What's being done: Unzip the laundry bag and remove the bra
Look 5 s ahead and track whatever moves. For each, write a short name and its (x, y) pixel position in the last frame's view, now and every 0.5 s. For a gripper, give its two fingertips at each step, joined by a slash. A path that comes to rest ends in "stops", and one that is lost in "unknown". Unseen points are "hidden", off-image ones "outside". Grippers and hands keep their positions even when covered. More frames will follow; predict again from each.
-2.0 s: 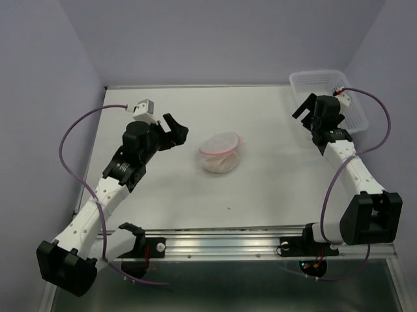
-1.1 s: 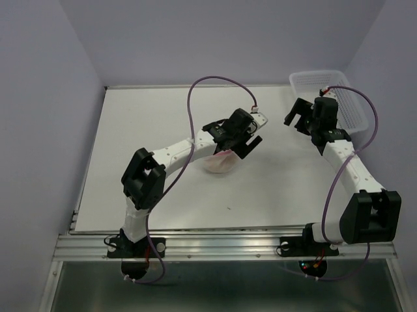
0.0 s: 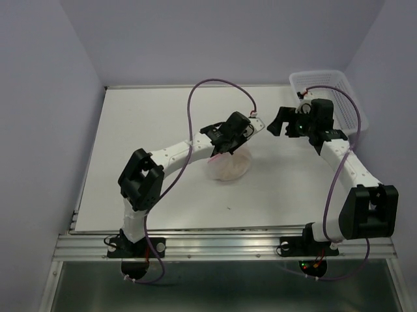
white mesh laundry bag with pink zipper: (229, 161) (225, 167) (225, 164) (225, 165) (226, 167) (226, 168) (226, 169) (226, 169) (226, 168) (226, 166) (230, 162)
beige bra: (231, 166) (226, 173) (225, 170) (225, 171) (226, 173) (226, 174) (227, 175) (227, 175) (227, 175) (226, 173) (229, 169)
robot's left gripper: (232, 143)/(232, 143) (229, 149)/(229, 149) (232, 147)/(232, 147) (233, 149)/(233, 149) (233, 151)/(233, 151) (233, 153)/(233, 153) (234, 154)/(234, 154) (234, 154)/(234, 154) (233, 153)/(233, 153) (231, 151)/(231, 151) (230, 152)/(230, 152)
robot's right gripper: (267, 128)/(284, 128) (258, 144)/(270, 136) (244, 162)/(249, 150) (246, 159)/(249, 150) (247, 154)/(249, 148) (246, 154)/(247, 150) (247, 156)/(248, 151) (246, 161)/(247, 157) (246, 157)/(246, 157) (251, 142)/(251, 142) (250, 145)/(250, 145)

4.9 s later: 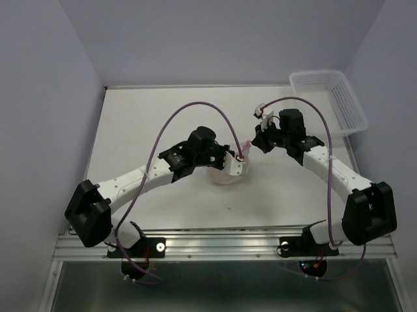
white mesh laundry bag with pink zipper: (229, 163) (232, 159) (231, 162) (232, 163) (237, 160) (237, 160) (235, 166) (232, 167) (231, 158) (237, 158) (239, 160)
beige bra: (227, 170) (232, 167) (230, 168) (232, 168) (238, 166) (238, 166) (235, 174) (233, 175) (231, 167) (238, 168) (239, 169)
robot's left gripper: (230, 153)/(230, 153) (229, 134)/(232, 156) (230, 133)/(241, 154) (236, 146)/(248, 167) (238, 152)/(240, 154) (237, 151)/(237, 151) (229, 155)/(229, 155) (224, 156)/(224, 156) (213, 141)/(213, 141) (209, 127)/(220, 148) (234, 140)/(241, 163)
robot's right gripper: (253, 141)/(253, 141) (251, 141)/(251, 141) (238, 152)/(238, 152) (242, 148)/(242, 148) (242, 150)/(242, 150) (249, 146)/(249, 146) (254, 147)/(254, 147) (247, 152)/(247, 152) (252, 144)/(252, 144) (251, 146)/(251, 146) (246, 147)/(246, 147)

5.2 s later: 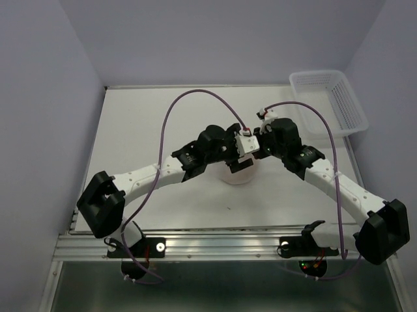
white mesh laundry bag with pink zipper: (238, 161) (236, 161) (236, 160) (237, 158) (235, 155) (236, 150) (236, 150) (234, 150) stops
beige bra: (238, 169) (236, 168) (235, 168) (235, 171) (232, 169) (233, 163) (234, 162) (233, 161) stops
robot's left gripper: (243, 138)/(250, 160) (245, 147)/(246, 148) (245, 148)/(245, 148) (243, 157)/(243, 157) (238, 161)/(238, 161) (233, 154)/(233, 154) (224, 145)/(231, 167) (180, 133)/(202, 135) (146, 152)/(163, 140) (143, 153)/(160, 140) (147, 153)/(164, 142)
robot's right gripper: (246, 147)/(246, 147) (248, 147)/(248, 147) (255, 142)/(255, 142) (260, 137)/(260, 137) (259, 136)/(259, 136) (261, 135)/(261, 135) (255, 144)/(264, 142) (240, 136)/(260, 127) (214, 143)/(230, 128) (222, 136)/(227, 133) (223, 133)/(223, 133)

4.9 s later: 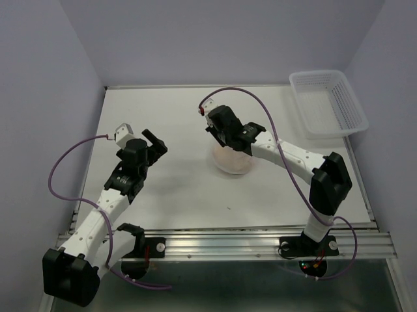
white mesh laundry bag with pink zipper: (233, 151) (233, 152) (235, 153) (238, 156) (245, 155) (258, 153) (260, 154) (262, 154) (253, 147) (231, 154) (236, 152)
beige bra: (233, 159) (232, 157) (232, 157) (234, 160) (241, 159) (252, 155) (256, 152) (258, 151) (245, 143) (222, 143) (225, 148)
robot's left gripper: (145, 154)/(162, 142) (171, 150)/(188, 143) (193, 146)/(210, 143) (215, 138)/(232, 137) (219, 147)/(237, 146) (221, 146)/(239, 146) (245, 138)/(264, 143) (248, 136)/(251, 138) (234, 127)/(234, 127) (224, 126)/(224, 126) (222, 132)/(222, 132)
robot's right gripper: (222, 133)/(222, 133) (225, 133)/(235, 124) (237, 130)/(249, 123) (234, 142)/(247, 134) (248, 141)/(250, 140) (276, 130)/(276, 130) (299, 153)/(299, 153) (292, 147)/(292, 147) (287, 139)/(287, 139) (276, 146)/(292, 149) (239, 144)/(253, 143)

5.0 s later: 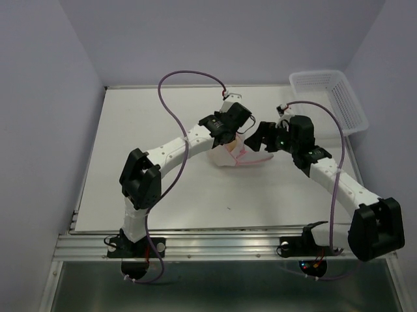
white mesh laundry bag with pink zipper: (236, 151) (238, 154) (237, 154) (234, 151) (232, 151) (235, 152) (233, 152) (231, 153) (238, 164) (241, 157) (240, 146)
beige bra: (225, 148) (225, 149) (224, 149) (221, 146) (221, 143) (222, 143) (221, 144) (220, 143) (223, 144) (229, 127) (228, 118)
robot's left gripper: (222, 132)/(222, 132) (222, 137)/(222, 137) (220, 140)/(220, 140) (219, 142)/(219, 142) (220, 132)/(220, 132) (224, 137)/(224, 137) (224, 136)/(224, 136) (216, 137)/(216, 137) stops
robot's right gripper: (244, 141)/(259, 140) (227, 150)/(241, 147) (223, 150)/(237, 143) (220, 150)/(232, 139) (219, 154)/(230, 141) (216, 149)/(227, 136) (216, 149)/(221, 144) (220, 141)/(220, 141) (226, 147)/(226, 147) (242, 122)/(242, 122) (244, 105)/(244, 105)

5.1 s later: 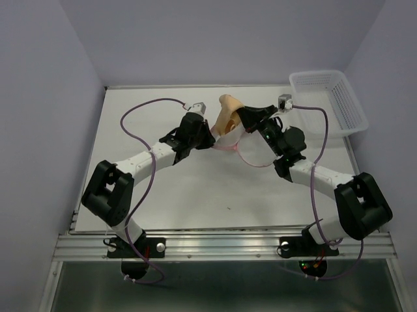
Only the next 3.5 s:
white mesh laundry bag with pink zipper: (240, 144) (238, 133) (233, 153) (224, 152) (215, 150) (210, 149) stops
beige bra: (228, 116) (227, 106) (247, 88) (277, 100) (307, 112) (323, 118) stops
robot's left gripper: (214, 140)/(214, 140) (215, 138)/(215, 138) (215, 143)/(215, 143) (205, 138)/(205, 138) (190, 137)/(190, 137) (180, 134)/(200, 130) (147, 124)/(168, 113) unknown
robot's right gripper: (237, 104)/(238, 104) (241, 88)/(241, 88) (259, 68)/(259, 68) (301, 48)/(302, 48) (343, 68)/(343, 68) (331, 79)/(349, 92) (319, 90)/(338, 102) unknown

